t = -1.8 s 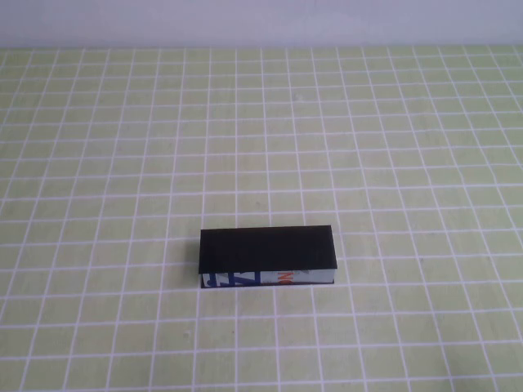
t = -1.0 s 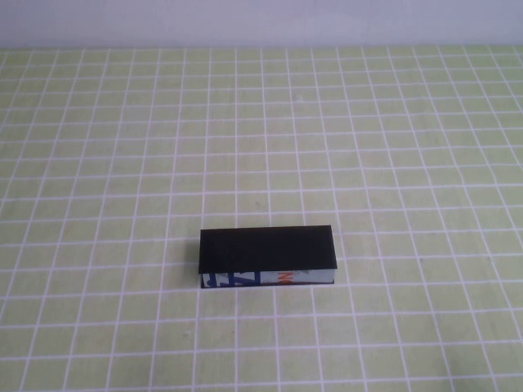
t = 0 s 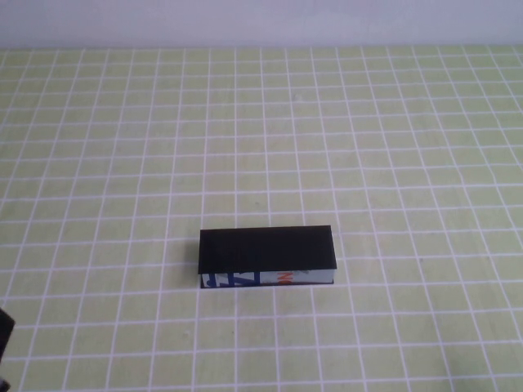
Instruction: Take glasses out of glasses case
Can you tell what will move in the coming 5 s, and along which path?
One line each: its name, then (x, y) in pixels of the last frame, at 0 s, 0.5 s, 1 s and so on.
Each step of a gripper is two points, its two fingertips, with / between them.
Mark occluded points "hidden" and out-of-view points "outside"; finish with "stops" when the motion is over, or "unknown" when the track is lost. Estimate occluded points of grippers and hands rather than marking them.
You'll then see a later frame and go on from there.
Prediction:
robot's left gripper: outside (93, 226)/(93, 226) (189, 194)/(189, 194) (209, 217)/(209, 217) (207, 222)/(207, 222) stops
robot's right gripper: outside outside outside outside outside outside (355, 264)/(356, 264) (260, 286)/(265, 268) (263, 273)/(266, 247) (265, 271)/(266, 248) (262, 240)/(262, 238)

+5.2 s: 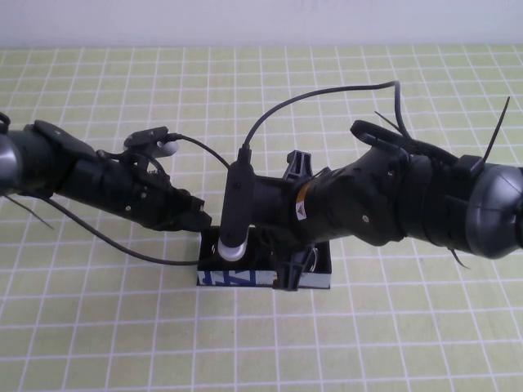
black glasses case with printed side: (265, 256) (267, 253) (268, 250) (264, 250) (262, 254) (262, 250) (266, 239) stops
robot's left gripper: (208, 225)/(208, 225) (183, 187)/(183, 187) (201, 245)/(201, 245) (216, 240)/(216, 240) (220, 247)/(220, 247) (221, 251)/(221, 251) (220, 256)/(220, 256) (221, 259)/(221, 259) (220, 213)/(220, 213) (184, 200)/(184, 200) (183, 203)/(183, 203)
robot's right gripper: (260, 231)/(261, 230) (263, 225)/(263, 224) (265, 221)/(265, 220) (260, 219)/(260, 217) (235, 246)/(243, 234) (248, 248)/(248, 247) (259, 195)/(259, 195) (268, 211)/(268, 211) (266, 237)/(267, 234) (258, 260)/(264, 239) (262, 266)/(267, 246)

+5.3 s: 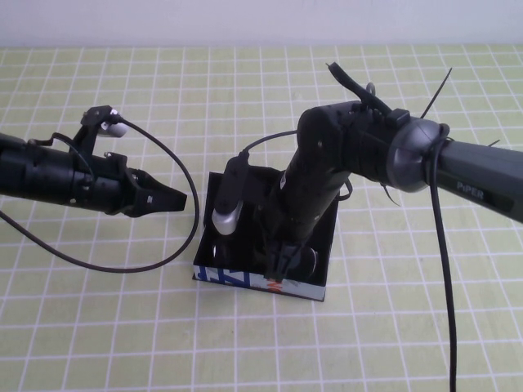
black-framed glasses: (264, 258) (320, 249) (376, 240) (432, 231) (417, 244) (405, 254) stops
robot's left gripper: (183, 203)/(183, 203) (183, 203)/(183, 203) (185, 204)/(185, 204) (183, 190)/(183, 190) (181, 189)/(181, 189) (177, 173)/(177, 173) (110, 129)/(110, 129) (23, 227)/(24, 227) outside outside outside
robot's right gripper: (261, 268)/(266, 249) (263, 243)/(264, 238) (355, 174)/(359, 170) (421, 227)/(426, 226) (399, 243)/(407, 243) (400, 218)/(420, 218) (516, 279)/(518, 279) outside outside outside outside

